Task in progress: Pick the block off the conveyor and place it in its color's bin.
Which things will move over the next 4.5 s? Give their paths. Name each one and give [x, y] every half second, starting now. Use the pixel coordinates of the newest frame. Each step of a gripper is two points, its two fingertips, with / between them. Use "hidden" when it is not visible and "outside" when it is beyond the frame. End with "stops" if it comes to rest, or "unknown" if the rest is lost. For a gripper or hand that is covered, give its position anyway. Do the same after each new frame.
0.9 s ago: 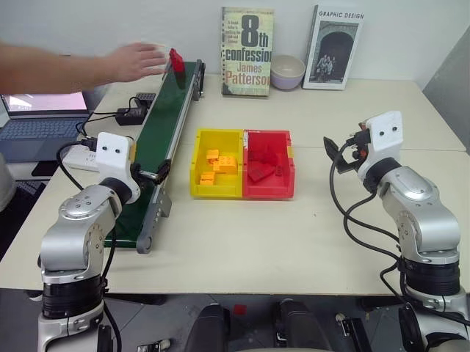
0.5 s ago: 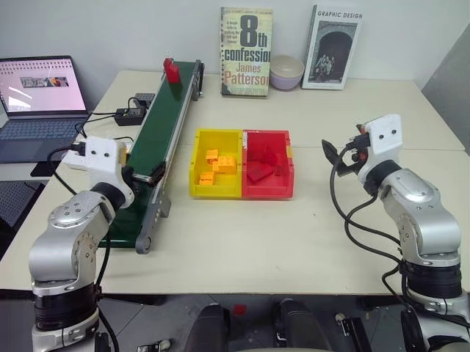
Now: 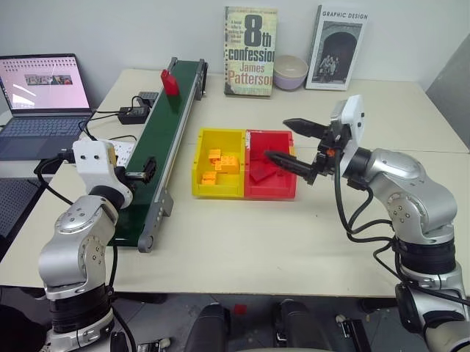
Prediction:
red toy block: [170, 83] [161, 100] [152, 117] [143, 138] [133, 164] [125, 165] [193, 138] [258, 141] [264, 163] [262, 161]
left gripper: [153, 158]/[107, 156] [158, 151]/[115, 149] [159, 150]/[116, 147] [156, 148]/[114, 146] [153, 153]/[120, 150] [144, 154]/[118, 152] [216, 130]/[201, 124] [280, 143]/[271, 133] [285, 148]/[270, 128] [219, 143]/[200, 120]
right gripper: [264, 153]/[283, 122] [261, 158]/[276, 125] [259, 159]/[275, 125] [259, 172]/[271, 136] [258, 183]/[266, 144] [260, 175]/[268, 137] [274, 166]/[293, 135] [297, 158]/[327, 133] [299, 160]/[330, 136] [295, 165]/[318, 136]

